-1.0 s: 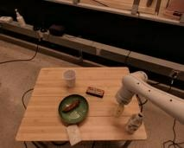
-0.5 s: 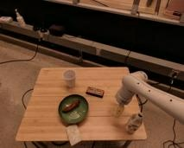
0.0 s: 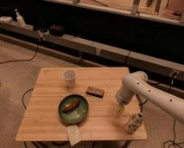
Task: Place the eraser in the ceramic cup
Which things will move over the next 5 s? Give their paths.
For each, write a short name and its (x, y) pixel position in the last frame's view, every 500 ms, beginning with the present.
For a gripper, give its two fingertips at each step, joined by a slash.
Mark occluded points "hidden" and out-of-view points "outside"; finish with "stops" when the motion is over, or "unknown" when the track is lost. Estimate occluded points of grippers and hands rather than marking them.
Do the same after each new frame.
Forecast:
robot's right gripper: (118, 100)/(118, 118) (118, 100)/(118, 118) (118, 100)/(118, 118) (118, 100)/(118, 118) (121, 89)/(122, 107) (114, 80)/(114, 98) (114, 82)/(111, 98) (110, 83)/(108, 99) (103, 84)/(102, 99) (103, 83)/(101, 97) (99, 89)/(99, 95)

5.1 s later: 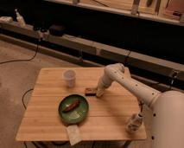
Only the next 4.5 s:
red and black eraser: (93, 92) (99, 83) (100, 79) (92, 72) (85, 67) (80, 67) (74, 69) (71, 71) stops
robot's right gripper: (100, 90)/(99, 94) (106, 84)/(106, 86) (107, 80)/(107, 82) (99, 73)/(99, 74) (93, 69)/(93, 70) (88, 69)/(88, 70) (82, 69)/(83, 70) (79, 69)/(80, 72) (79, 64)/(81, 76) (79, 63)/(82, 78)

